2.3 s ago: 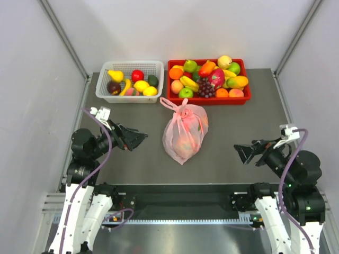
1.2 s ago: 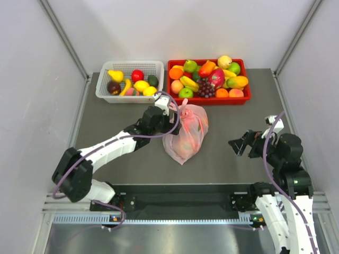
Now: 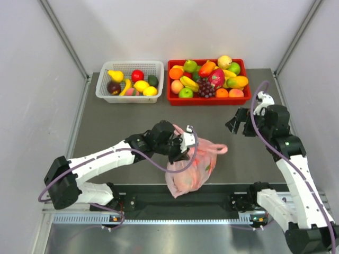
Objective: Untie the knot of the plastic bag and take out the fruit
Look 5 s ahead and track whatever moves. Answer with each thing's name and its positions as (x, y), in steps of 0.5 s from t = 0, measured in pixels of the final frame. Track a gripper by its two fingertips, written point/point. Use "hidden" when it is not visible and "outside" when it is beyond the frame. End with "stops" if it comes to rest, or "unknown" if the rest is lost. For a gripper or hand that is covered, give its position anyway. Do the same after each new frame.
pink plastic bag: (192, 165) (187, 165) (183, 163) (185, 157) (188, 150) (186, 150) (186, 148) (194, 142) (196, 136) (200, 125) (202, 122)
robot's left gripper: (189, 158)/(189, 158) (181, 158)/(181, 158) (179, 159)/(179, 159) (171, 146)/(171, 146) (162, 139)/(162, 139) (164, 139)/(164, 139) (168, 141)/(168, 141) (167, 138)/(167, 138) (165, 135)/(165, 135) (172, 105)/(172, 105) (171, 114)/(173, 115)
robot's right gripper: (226, 124)/(244, 125) (197, 145)/(210, 138) (187, 151)/(197, 143) (204, 137)/(204, 137) (219, 138)/(225, 140) (207, 139)/(224, 136) (209, 130)/(222, 130) (235, 118)/(245, 124) (242, 118)/(242, 118) (247, 105)/(247, 105) (234, 123)/(234, 123)

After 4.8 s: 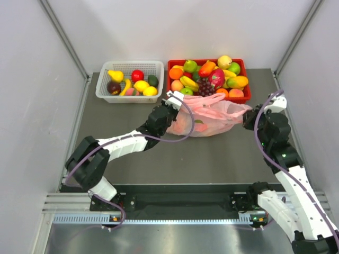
pink plastic bag: (204, 116) (198, 129) (195, 133) (193, 134) (194, 134) (196, 134) (188, 140) (187, 141) (186, 141) (185, 143) (187, 139)
red apple: hidden (201, 129) (197, 142) (197, 143) (198, 143) (199, 143) (200, 146) stops
robot's left gripper: (175, 103)/(175, 103) (166, 119)/(181, 128) (170, 107)/(186, 118) (202, 110)/(212, 121) (211, 125)/(211, 125) (185, 135)/(185, 135) (166, 160)/(166, 160) (164, 157)/(164, 157) (163, 157)/(163, 157) (163, 156)/(163, 156) (158, 149)/(158, 149)
robot's right gripper: (244, 111)/(244, 111) (231, 131)/(231, 131) (231, 141)/(231, 141) (230, 143)/(230, 143) (230, 143)/(230, 143) (230, 145)/(230, 145) (221, 148)/(236, 149) (231, 128)/(249, 124) (194, 131)/(209, 118) (184, 136)/(195, 123) (198, 115)/(198, 115)

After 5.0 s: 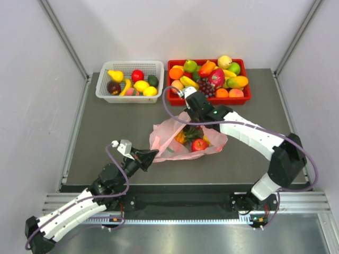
pink plastic bag: (186, 139) (198, 131) (204, 117) (204, 121) (200, 134) (199, 136) (198, 138) (201, 138) (203, 138) (203, 137) (200, 136)
red apple: (200, 146) (200, 148) (207, 139) (210, 139) (209, 144) (210, 144) (211, 143) (211, 144) (213, 143) (208, 143) (191, 144)
small pineapple: (184, 136) (185, 133) (189, 123) (194, 123) (198, 127) stops
dark purple grape bunch: hidden (193, 116) (196, 108) hidden hidden hidden hidden hidden hidden hidden hidden
robot's left gripper: (158, 150)/(158, 150) (164, 135)/(164, 135) (168, 116)/(168, 116) (170, 131)/(170, 131) (162, 137)/(176, 144) (177, 153)/(190, 163) (195, 142)/(212, 148) (196, 140)/(213, 145) (205, 141)/(221, 148) (204, 143)/(217, 149) (194, 148)/(206, 156)
robot's right gripper: (197, 117)/(197, 117) (209, 90)/(209, 90) (218, 73)/(218, 73) (213, 98)/(213, 98) (214, 115)/(214, 115) (214, 124)/(214, 124) (217, 128)/(217, 128) (219, 128)/(219, 128) (218, 129)/(218, 129) (218, 129)/(218, 129) (217, 123)/(217, 123)

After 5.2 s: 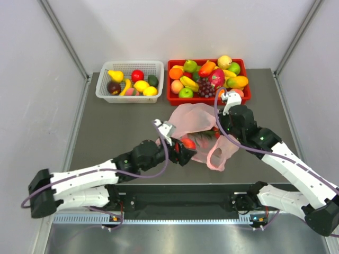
red apple: (186, 145) (146, 94) (127, 76) (126, 80) (129, 79) stops
robot's left gripper: (184, 142)/(196, 151) (142, 91)/(156, 90) (122, 84)/(134, 78) (114, 82)/(128, 75) (136, 90)/(147, 87) (189, 147)/(190, 147) (197, 150)/(199, 150) (196, 142)/(207, 134) (206, 140)/(214, 131) (209, 134)/(213, 127) (207, 136)/(211, 129)
robot's right gripper: (217, 122)/(217, 122) (217, 123)/(217, 123) (216, 123)/(216, 123) (216, 123)/(216, 123) (213, 123)/(213, 123) (210, 119)/(210, 119) (211, 120)/(211, 120) stops

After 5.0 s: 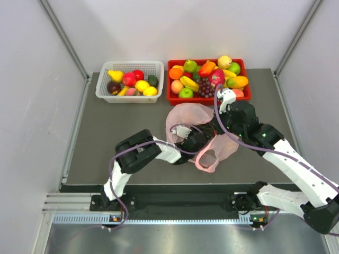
pink plastic bag: (200, 135) (199, 133) (201, 136) (204, 139) (205, 141) (204, 144) stops
small pineapple: (197, 123) (197, 123) (201, 133) (206, 152) (198, 146) (185, 120) (163, 78) (152, 66) (148, 67) (147, 71) (148, 72)
robot's left gripper: (206, 135)/(210, 129) (205, 133)/(205, 133) (205, 143)/(205, 143) (207, 174)/(207, 174) (183, 171)/(183, 171) (190, 147)/(190, 147) (168, 92)/(168, 92) (158, 69)/(158, 69) (155, 82)/(158, 73) (150, 75)/(154, 65) (153, 86)/(162, 79)
robot's right gripper: (210, 122)/(210, 122) (212, 122)/(212, 122) (218, 120)/(218, 120) (218, 119)/(218, 119) (220, 116)/(220, 116) (220, 116)/(220, 116) (219, 116)/(219, 116) (220, 116)/(220, 116) stops

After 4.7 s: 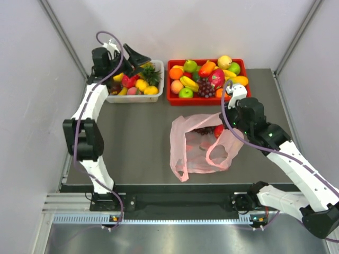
pink plastic bag: (203, 144) (203, 144) (203, 144) (203, 143) (205, 141) (204, 138) (205, 135) (205, 135) (205, 138) stops
dark purple grape bunch: (204, 129) (204, 129) (204, 129) (204, 129) (205, 128) (206, 127) (207, 126) (206, 126) (201, 133) (193, 150) (185, 164)
robot's left gripper: (143, 69)/(149, 59) (180, 120)/(189, 120) (208, 147)/(208, 147) (205, 140)/(205, 141) (196, 135)/(202, 134) (193, 132)/(206, 125) (198, 126)/(206, 120) (204, 123)/(204, 123) (198, 132)/(198, 132) (193, 146)/(193, 146) (186, 161)/(186, 162)
robot's right gripper: (220, 115)/(220, 115) (220, 115)/(220, 115) (221, 117)/(221, 117) (221, 117)/(221, 117) (219, 118)/(219, 118) (217, 119)/(217, 119) (216, 120)/(216, 120) (216, 120)/(216, 120) (218, 119)/(218, 119) stops

